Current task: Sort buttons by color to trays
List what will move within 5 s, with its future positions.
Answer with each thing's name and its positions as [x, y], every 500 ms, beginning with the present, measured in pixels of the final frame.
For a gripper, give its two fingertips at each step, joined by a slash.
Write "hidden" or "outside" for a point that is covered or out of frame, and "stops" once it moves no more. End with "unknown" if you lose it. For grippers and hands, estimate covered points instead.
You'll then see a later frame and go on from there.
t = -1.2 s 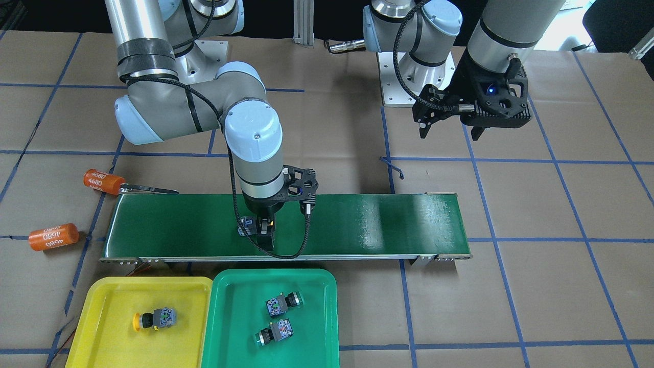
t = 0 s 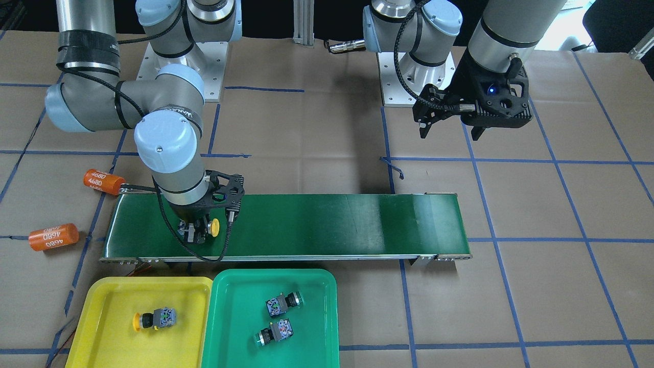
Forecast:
yellow push button: [199, 230] [166, 257] [140, 282] [129, 304] [117, 325] hidden hidden hidden hidden hidden hidden
robot's right gripper: [208, 224]/[205, 236] [173, 230]/[170, 244] [148, 293]/[146, 309] [148, 352]/outside [146, 323]/outside [157, 243]/[124, 285] [165, 181]/[115, 204] [164, 168]/[107, 176] [176, 133]/[122, 133] [173, 121]/[119, 118] [171, 122]/[118, 118]

